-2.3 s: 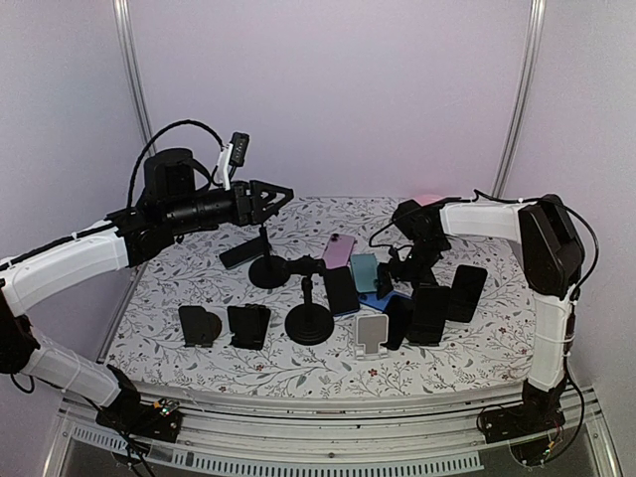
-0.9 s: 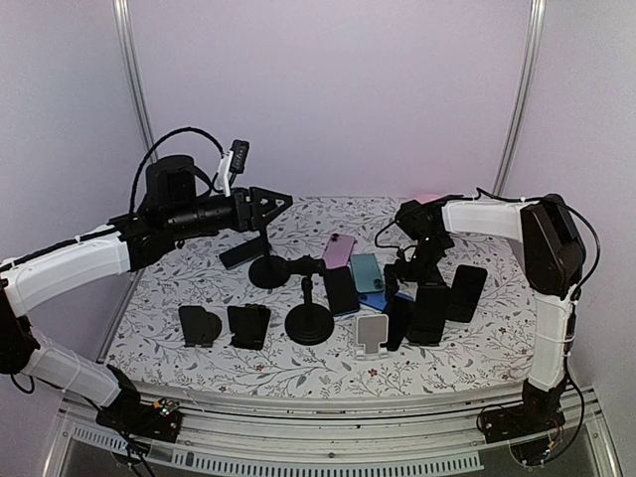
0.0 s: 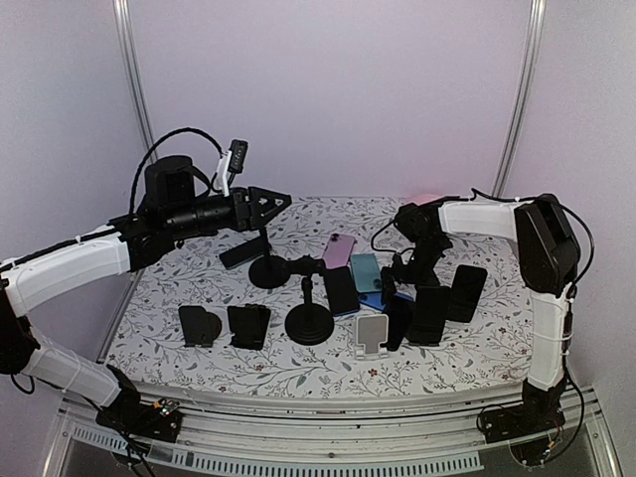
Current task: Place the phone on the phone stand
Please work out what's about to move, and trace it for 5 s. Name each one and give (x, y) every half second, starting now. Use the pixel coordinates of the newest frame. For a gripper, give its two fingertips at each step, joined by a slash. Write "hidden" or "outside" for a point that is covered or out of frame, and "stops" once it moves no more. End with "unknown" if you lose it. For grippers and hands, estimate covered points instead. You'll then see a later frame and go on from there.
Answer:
robot's right gripper: (384, 302)/(418, 305) (378, 298)/(412, 302) (375, 300)/(408, 302) (369, 295)/(401, 296) (372, 305)/(405, 303) (372, 307)/(403, 304) (372, 295)/(395, 292) (375, 289)/(403, 286) (374, 292)/(405, 288) (369, 302)/(400, 296) (370, 309)/(402, 302)

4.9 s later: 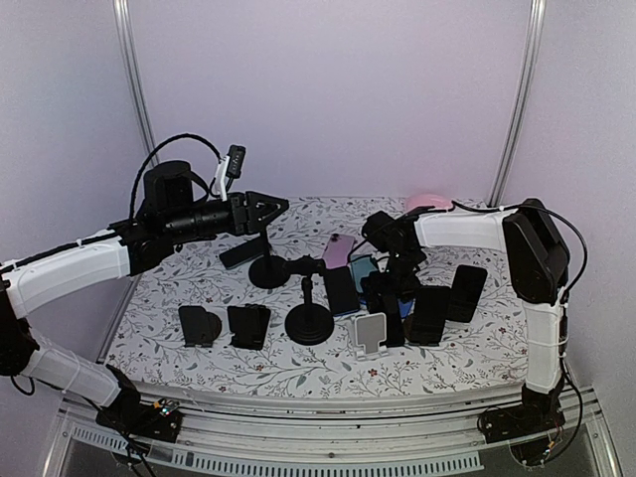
robot's right gripper: (370, 308)/(403, 301) (368, 311)/(400, 303) (371, 305)/(391, 300) (367, 307)/(396, 299) (360, 312)/(390, 301) (359, 314)/(392, 301) (358, 315)/(390, 301) (369, 314)/(401, 302) (370, 315)/(402, 303) (373, 309)/(397, 300) (374, 302)/(402, 293)

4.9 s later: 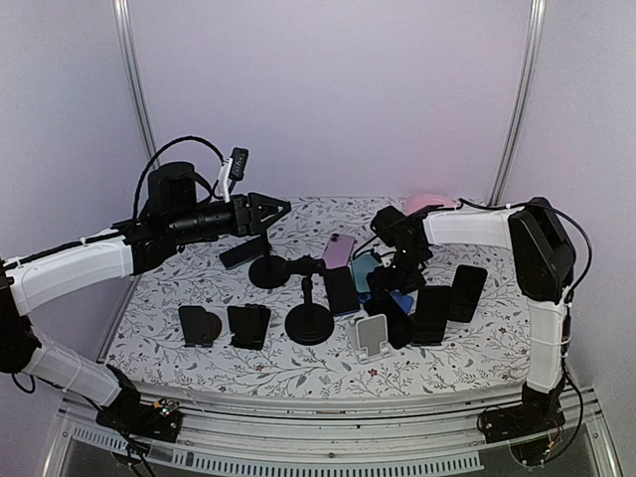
black phone: (390, 321) (391, 322) (392, 322) (398, 316) (398, 317) (397, 317) (395, 311) (390, 288) (392, 279) (392, 278) (392, 273)
teal phone: (367, 272) (367, 272) (367, 272) (367, 272) (367, 272) (367, 272) (366, 268) (370, 251) (373, 247) stops
blue phone: (386, 301) (386, 301) (386, 301) (386, 301) (386, 301) (386, 301) (386, 296) (386, 278) stops
robot's left gripper: (275, 207)/(288, 207) (275, 207)/(289, 207) (276, 208)/(289, 207) (276, 208)/(289, 207) (276, 207)/(290, 207) (277, 207)/(290, 207) (277, 207)/(290, 207) (277, 207)/(290, 207) (277, 208)/(290, 207) (269, 207)/(282, 205) (255, 213)/(268, 211)
robot's right gripper: (375, 301)/(402, 293) (373, 320)/(404, 305) (375, 324)/(406, 307) (380, 307)/(412, 294) (377, 306)/(410, 293) (380, 312)/(412, 298) (378, 306)/(404, 295) (376, 274)/(402, 269) (374, 275)/(407, 271) (378, 270)/(403, 268) (378, 265)/(403, 263)

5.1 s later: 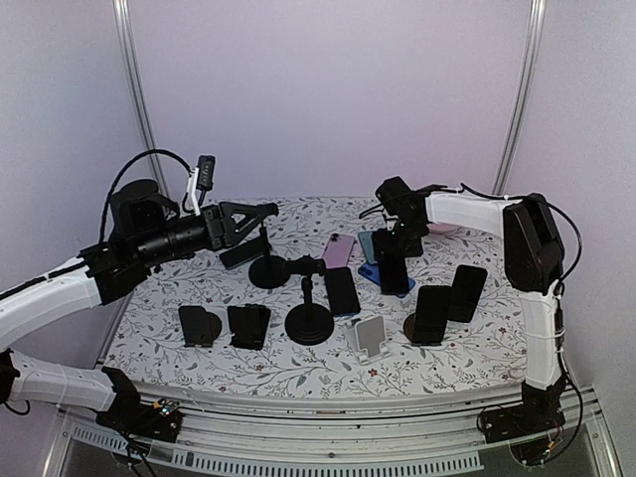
black phone: (393, 270) (389, 255) (389, 246) (391, 235) (382, 210) (345, 204) (336, 205) (340, 220) (338, 224) (338, 227) (341, 230)
robot's left gripper: (254, 214)/(266, 213) (259, 218)/(273, 218) (272, 218)/(287, 218) (282, 207)/(298, 209) (301, 200)/(318, 202) (319, 213)/(337, 216) (334, 219)/(339, 220) (340, 236)/(341, 236) (337, 245)/(338, 246) stops
robot's right gripper: (378, 257)/(403, 255) (373, 242)/(399, 241) (374, 228)/(401, 228) (375, 217)/(402, 217) (362, 189)/(392, 190) (323, 176)/(357, 178) (316, 176)/(351, 178) (317, 183)/(360, 188) (321, 181)/(363, 187) (320, 187)/(359, 192) (323, 190)/(355, 194)

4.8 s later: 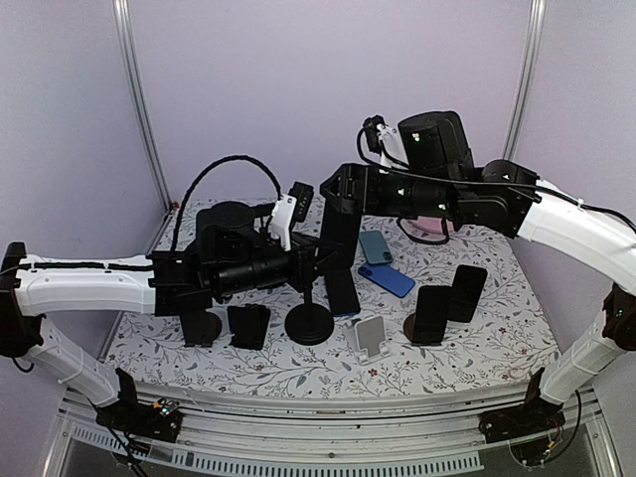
black phone: (340, 230) (342, 232) (345, 234) (358, 261) (371, 289) (373, 306) (368, 317) (368, 326) (368, 330) stops
robot's left gripper: (339, 247)/(341, 248) (339, 248)/(341, 248) (332, 239)/(350, 248) (309, 230)/(336, 240) (277, 231)/(303, 238) (265, 229)/(290, 233) (262, 229)/(288, 233) (262, 228)/(287, 232) stops
robot's right gripper: (321, 189)/(357, 193) (323, 190)/(355, 194) (327, 195)/(359, 197) (345, 213)/(378, 211) (349, 259)/(382, 248) (352, 284)/(383, 271) (347, 297)/(376, 282) (345, 313)/(374, 297) (346, 311)/(376, 298) (348, 305)/(381, 301) (357, 300)/(390, 305)

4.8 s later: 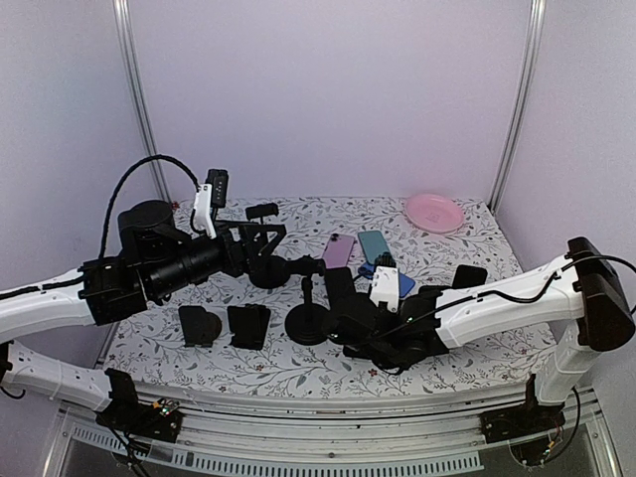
black phone: (366, 332) (368, 332) (368, 332) (368, 332) (371, 322) (370, 306) (346, 262) (339, 262) (338, 263) (339, 260) (337, 255)
robot's left gripper: (259, 226)/(283, 229) (259, 226)/(283, 229) (258, 229)/(282, 232) (255, 227)/(280, 230) (258, 229)/(281, 232) (276, 249)/(292, 257) (309, 260)/(323, 270) (330, 262)/(339, 268) (340, 266)/(341, 267) (341, 265)/(343, 266) (340, 259)/(342, 259)
robot's right gripper: (355, 301)/(388, 305) (358, 299)/(391, 302) (355, 303)/(389, 299) (353, 301)/(387, 301) (355, 298)/(389, 299) (357, 264)/(392, 268) (334, 217)/(368, 222) (321, 220)/(356, 222) (317, 224)/(352, 224) (309, 221)/(351, 221) (306, 211)/(350, 213)

